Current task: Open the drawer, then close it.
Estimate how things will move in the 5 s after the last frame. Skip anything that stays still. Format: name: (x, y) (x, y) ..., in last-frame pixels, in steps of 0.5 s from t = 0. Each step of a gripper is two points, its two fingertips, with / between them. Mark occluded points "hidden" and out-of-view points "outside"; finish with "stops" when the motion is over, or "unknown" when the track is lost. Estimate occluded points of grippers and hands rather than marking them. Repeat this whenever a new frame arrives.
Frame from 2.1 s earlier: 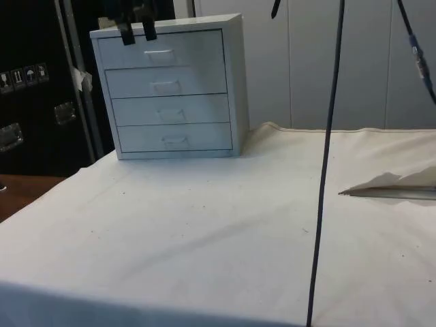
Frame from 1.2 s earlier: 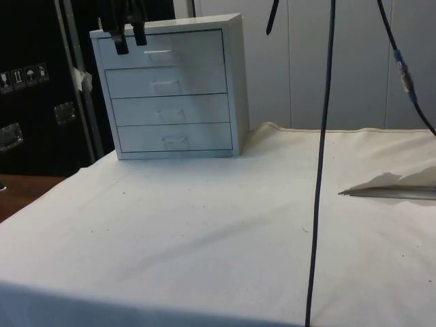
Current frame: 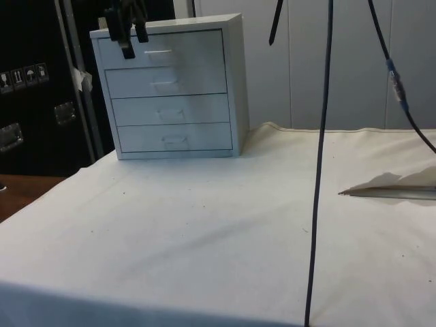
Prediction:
white metal drawer: (162, 50) (162, 50) (162, 50) (162, 50) (162, 50) (162, 50) (160, 50) (156, 49) (151, 51) (147, 52) (144, 53)
black robot gripper: (129, 57)/(144, 42) (134, 60)/(146, 42) (144, 63)/(154, 43) (148, 66)/(158, 45) (151, 71)/(160, 48) (154, 72)/(160, 54) (155, 66)/(158, 56) (150, 61)/(152, 55) (143, 64)/(144, 58) (137, 67)/(138, 61) (131, 68)/(132, 62)

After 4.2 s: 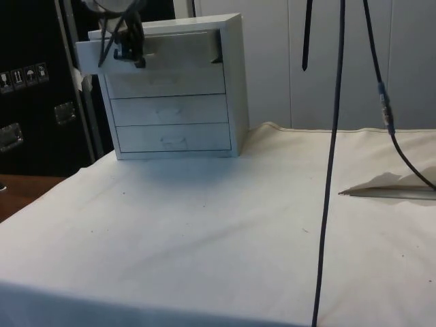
white metal drawer: (149, 52) (146, 52) (143, 53) (140, 54) (141, 62) stops
black robot gripper: (140, 66)/(142, 61) (134, 67)/(136, 61) (129, 68)/(129, 62) (123, 69)/(123, 63) (116, 76)/(121, 54) (106, 88)/(113, 63) (97, 100)/(105, 75) (104, 89)/(107, 77) (109, 82)/(111, 76) (116, 75)/(117, 70) (123, 68)/(124, 63)

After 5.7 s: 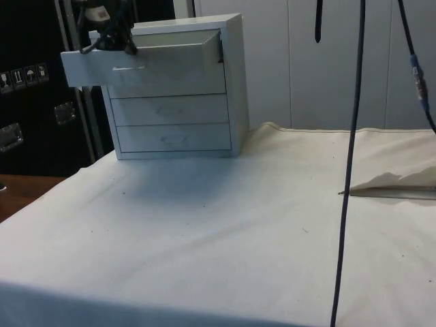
white metal drawer: (145, 59) (147, 65) (149, 70) (150, 71) (150, 71) (150, 71) (150, 71) (150, 70) (150, 66) (150, 58) (152, 54)
black robot gripper: (131, 54)/(133, 49) (127, 55)/(129, 51) (123, 57)/(124, 52) (116, 82)/(118, 78) (116, 102)/(118, 97) (119, 102)/(121, 97) (133, 98)/(134, 93) (143, 93)/(144, 88) (146, 83)/(147, 78) (148, 66)/(149, 61) (153, 56)/(154, 51)

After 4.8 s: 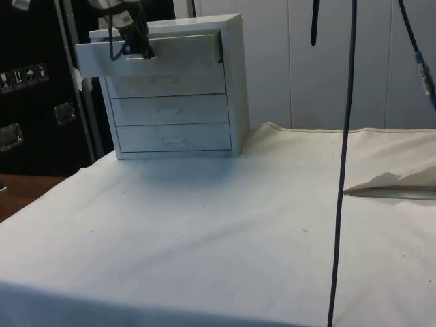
white metal drawer: (150, 55) (154, 53) (157, 52) (159, 50) stops
black robot gripper: (150, 57)/(151, 52) (157, 55)/(158, 50) (161, 51)/(163, 46) (166, 48)/(168, 43) (170, 46)/(171, 42) (166, 50)/(167, 42) (157, 55)/(159, 35) (147, 61)/(150, 38) (136, 70)/(139, 44) (126, 78)/(134, 59) (121, 82)/(131, 68)

